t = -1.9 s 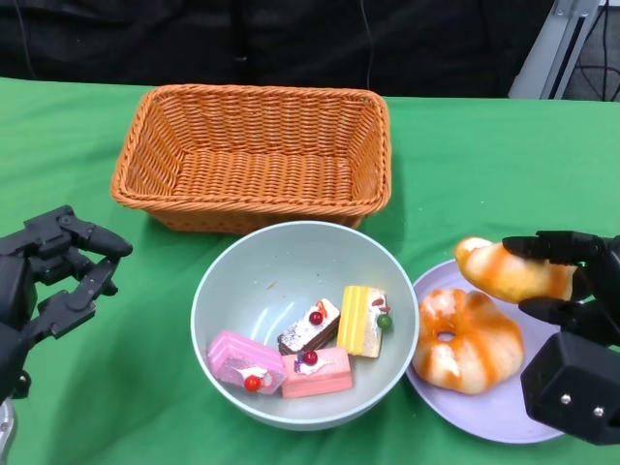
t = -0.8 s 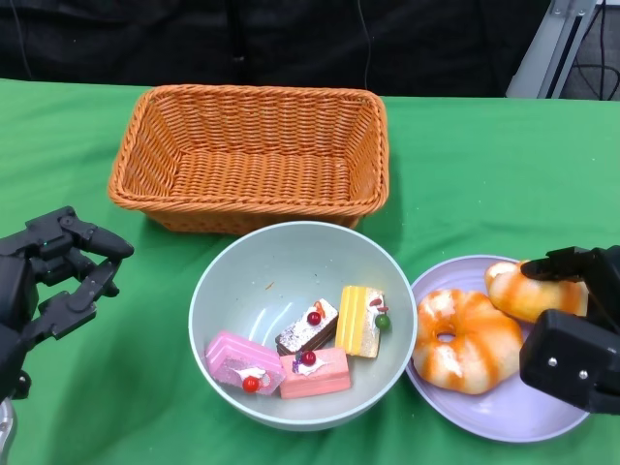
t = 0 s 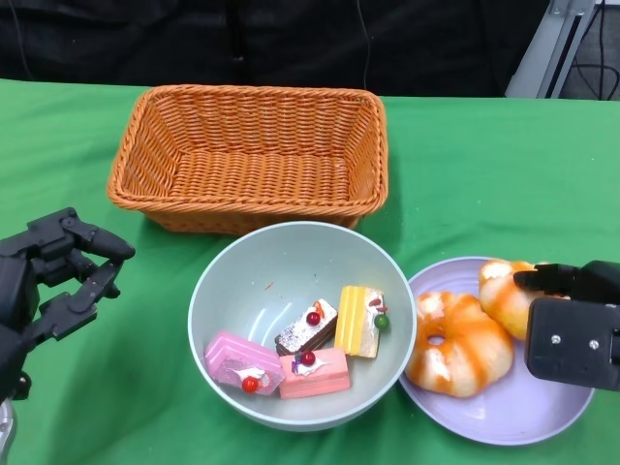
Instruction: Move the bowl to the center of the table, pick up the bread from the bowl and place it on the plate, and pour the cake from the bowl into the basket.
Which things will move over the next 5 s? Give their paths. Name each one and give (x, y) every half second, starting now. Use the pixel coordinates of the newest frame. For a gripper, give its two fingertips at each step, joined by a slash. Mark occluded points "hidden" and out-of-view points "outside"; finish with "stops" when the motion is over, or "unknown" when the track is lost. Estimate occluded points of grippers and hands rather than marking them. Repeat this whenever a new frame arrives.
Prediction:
golden croissant bread: (527, 298) (526, 277) (515, 278) (504, 304) (504, 310) (502, 308) (501, 308) (511, 308) stops
right gripper: (540, 327)/(516, 278) (544, 312)/(518, 257) (541, 317)/(510, 258) (534, 347)/(500, 280) (531, 374)/(498, 285) (529, 378)/(498, 281) (528, 379)/(496, 282) (543, 384)/(502, 292) (554, 387)/(508, 298) (529, 360)/(477, 263) (483, 318)/(443, 270)

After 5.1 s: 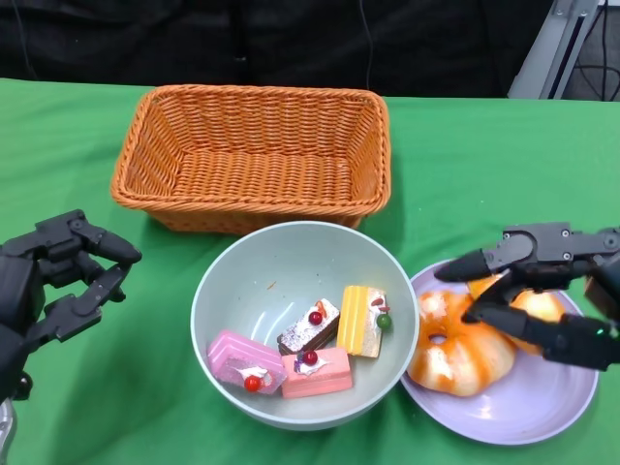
magenta striped cake slice: (246, 362) (246, 362) (246, 362) (246, 362) (246, 362) (249, 364) (248, 367) (251, 364) (258, 344) (259, 335) (252, 338)
left gripper: (125, 267)/(139, 257) (151, 347)/(188, 280) (182, 421)/(246, 328) (204, 431)/(264, 378) (211, 428)/(264, 393) (217, 422)/(269, 392) (217, 417)/(267, 390) (216, 416)/(268, 387) (218, 422)/(282, 372) (220, 431)/(293, 365) (225, 427)/(283, 376)
right gripper: (473, 309)/(437, 274) (484, 294)/(465, 280) (492, 284)/(480, 277) (493, 281)/(482, 274) (481, 289)/(471, 280) (475, 293)/(466, 284) (472, 294)/(465, 284) (472, 294)/(466, 285) (473, 296)/(466, 288) (472, 299)/(465, 291) (471, 303)/(463, 295)

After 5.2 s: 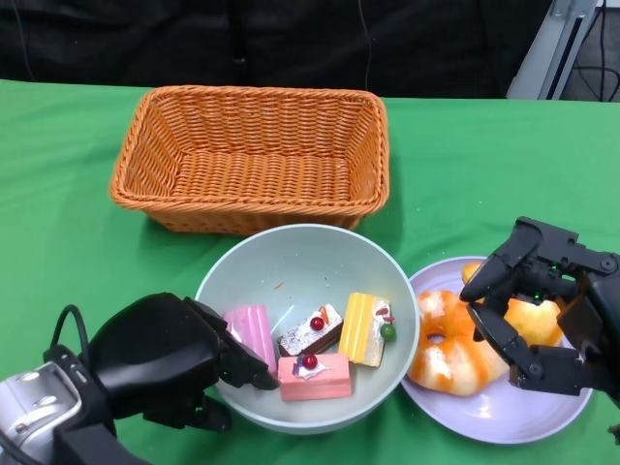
pale blue-green bowl: (306, 328) (301, 325) (295, 321) (288, 315) (276, 303) (264, 292) (265, 212) (293, 122) (317, 66) (327, 49) (337, 37)
magenta striped cake slice: (249, 340) (250, 338) (251, 335) (249, 332) (234, 324) (220, 317) (214, 279) hidden hidden hidden hidden
salmon pink cake slice: (315, 377) (314, 372) (313, 368) (309, 362) (297, 348) (284, 334) (278, 292) hidden hidden hidden (260, 152)
chocolate cake slice: (311, 333) (310, 329) (308, 324) (304, 319) (290, 310) (276, 301) (274, 266) hidden hidden hidden (326, 141)
yellow cake slice: (365, 329) (363, 323) (360, 316) (356, 308) (345, 296) (333, 283) (326, 241) hidden hidden hidden hidden
left gripper: (228, 422)/(276, 384) (231, 423)/(275, 388) (234, 424)/(275, 392) (234, 421)/(271, 390) (222, 405)/(252, 367) (210, 389)/(234, 343) (218, 306)/(220, 239) (261, 208)/(242, 130) (302, 137)/(272, 67) (306, 83)/(271, 41) (303, 30)/(264, 22)
right gripper: (470, 305)/(462, 297) (469, 305)/(461, 297) (469, 306)/(461, 297) (469, 306)/(460, 298) (469, 307)/(461, 298) (470, 308)/(461, 299) (465, 315)/(456, 306) (450, 334)/(440, 326) (430, 358)/(418, 353) (425, 370)/(412, 365) (423, 378)/(410, 373)

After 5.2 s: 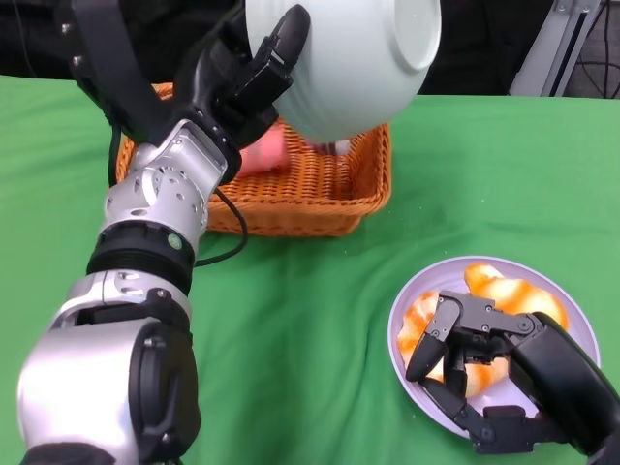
pale blue-green bowl: (341, 32) (326, 42) (293, 63) (305, 34) (295, 65) (279, 120) (259, 190) (239, 261) (232, 309) (231, 324) (229, 327)
salmon pink cake slice: (260, 152) (266, 177) stops
chocolate cake slice: (326, 141) (302, 165) stops
left gripper: (301, 9)/(262, 15) (267, 10)/(283, 66) (248, 13)/(266, 87) (276, 0)/(247, 19) (277, 100)/(247, 47) (258, 193)/(237, 121) (226, 280)/(219, 225) (195, 367)/(202, 329) (178, 419)/(194, 389) (174, 427)/(195, 400) (164, 438)/(216, 378)
right gripper: (422, 382)/(409, 377) (427, 386)/(412, 381) (429, 386)/(415, 382) (430, 383)/(418, 379) (433, 380)/(420, 375) (436, 372)/(423, 368) (438, 362)/(426, 357) (441, 351)/(429, 346) stops

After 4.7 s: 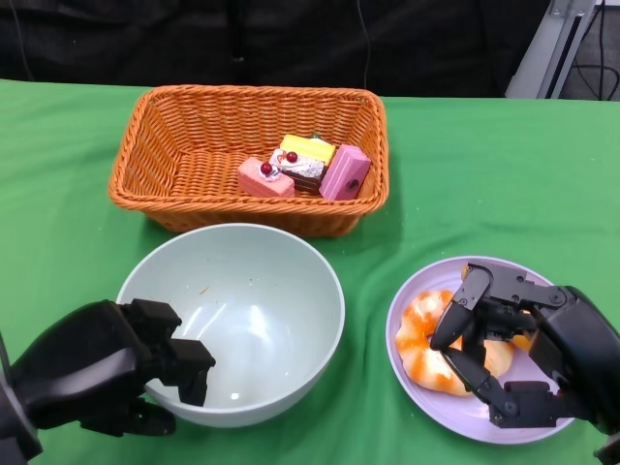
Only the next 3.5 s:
left gripper: (172, 424)/(197, 400) (159, 447)/(228, 363) (155, 432)/(241, 326) (169, 358)/(226, 287) (182, 284)/(211, 249) (190, 242)/(200, 227) (191, 247)/(197, 232) (184, 246)/(185, 230)
right gripper: (445, 351)/(433, 346) (445, 351)/(433, 346) (449, 339)/(438, 333) (461, 310)/(449, 302) (473, 281)/(461, 271) (480, 264)/(469, 252) (482, 265)/(472, 253) (512, 247)/(499, 236)

